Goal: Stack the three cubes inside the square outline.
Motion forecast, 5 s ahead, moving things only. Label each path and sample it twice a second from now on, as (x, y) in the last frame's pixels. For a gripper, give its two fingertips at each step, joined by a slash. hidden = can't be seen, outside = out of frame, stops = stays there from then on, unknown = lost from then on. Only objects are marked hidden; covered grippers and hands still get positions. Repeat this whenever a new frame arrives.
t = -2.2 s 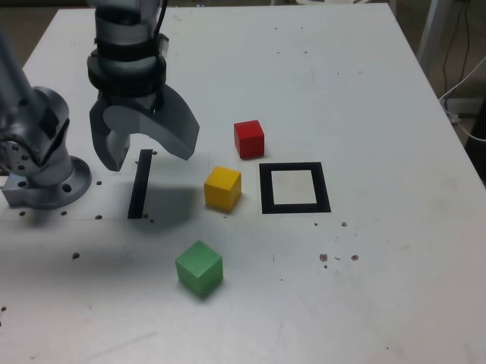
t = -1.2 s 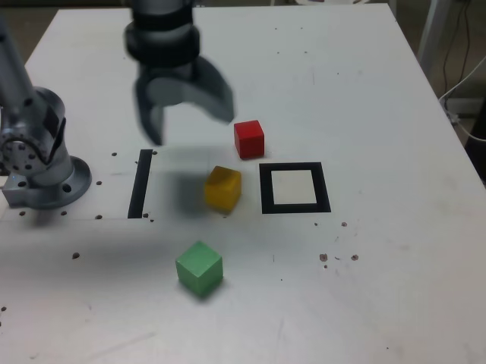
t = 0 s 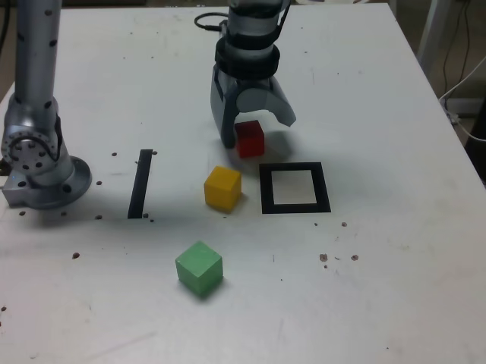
red cube: (249, 140) (249, 140) (251, 140) (256, 134) (281, 158) (289, 170) (290, 172) (291, 172) (292, 176) (293, 179) (293, 180)
gripper: (274, 138)/(232, 140) (262, 147)/(235, 148) (254, 148)/(240, 149) (253, 143)/(244, 144) (283, 163)/(272, 164) (282, 180)/(271, 180) (291, 179)/(280, 180) (293, 178)/(276, 177) (303, 182)/(277, 182) (330, 186)/(278, 185) (337, 166)/(271, 167)

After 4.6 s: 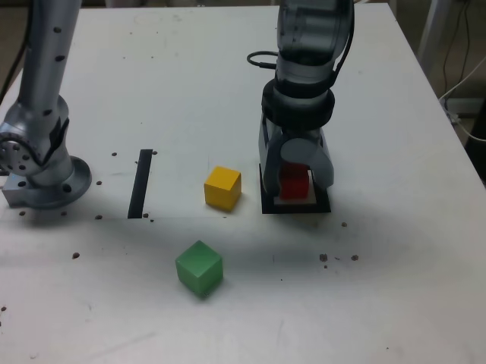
yellow cube: (222, 188) (222, 188) (222, 188) (222, 188) (222, 188) (222, 188) (222, 188) (216, 187) (213, 182) (231, 166) (267, 144)
gripper: (338, 185)/(277, 184) (328, 153)/(260, 153) (270, 157)/(202, 138) (243, 194)/(180, 170) (255, 196)/(197, 173) (245, 195)/(195, 174) (246, 196)/(197, 175) (234, 192)/(203, 180) (210, 190)/(202, 187) (224, 161)/(216, 158) (270, 151)/(262, 150)

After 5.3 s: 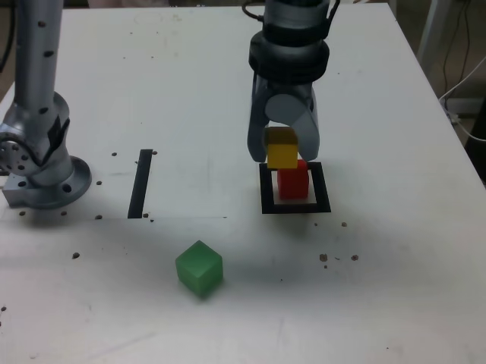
yellow cube: (282, 148) (287, 151) (292, 158) stops
gripper: (280, 153)/(272, 153) (286, 158)/(276, 157) (294, 167)/(282, 165) (344, 173)/(276, 165) (344, 151)/(274, 146) (279, 176)/(209, 155) (240, 240)/(175, 203) (218, 285)/(155, 241) (225, 287)/(163, 245) (224, 290)/(175, 258) (197, 262)/(184, 254)

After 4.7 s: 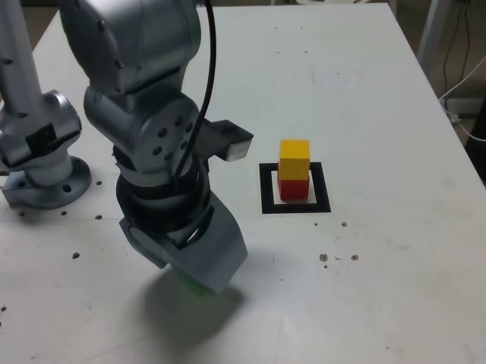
green cube: (199, 268) (195, 265) (194, 245) (200, 213) (236, 167) (260, 134) (278, 124) (293, 121) (295, 129) (298, 131) (297, 137)
gripper: (217, 279)/(183, 257) (192, 259)/(184, 254) (184, 248)/(183, 247) (190, 207)/(189, 206) (227, 169)/(225, 168) (254, 124)/(252, 124) (268, 130)/(266, 129) (284, 120)/(283, 120) (289, 128)/(285, 128) (303, 133)/(287, 132) (339, 142)/(281, 140)

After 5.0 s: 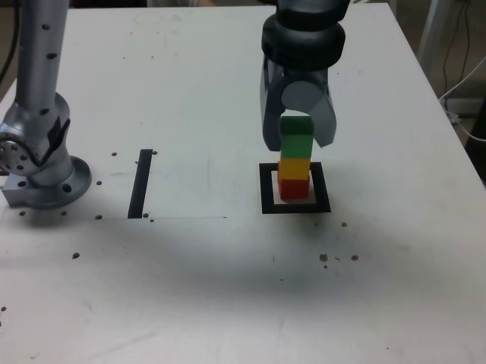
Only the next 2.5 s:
gripper: (339, 142)/(281, 140) (346, 143)/(275, 140) (349, 132)/(274, 130) (296, 105)/(219, 99) (215, 109)/(143, 103) (189, 118)/(119, 114)

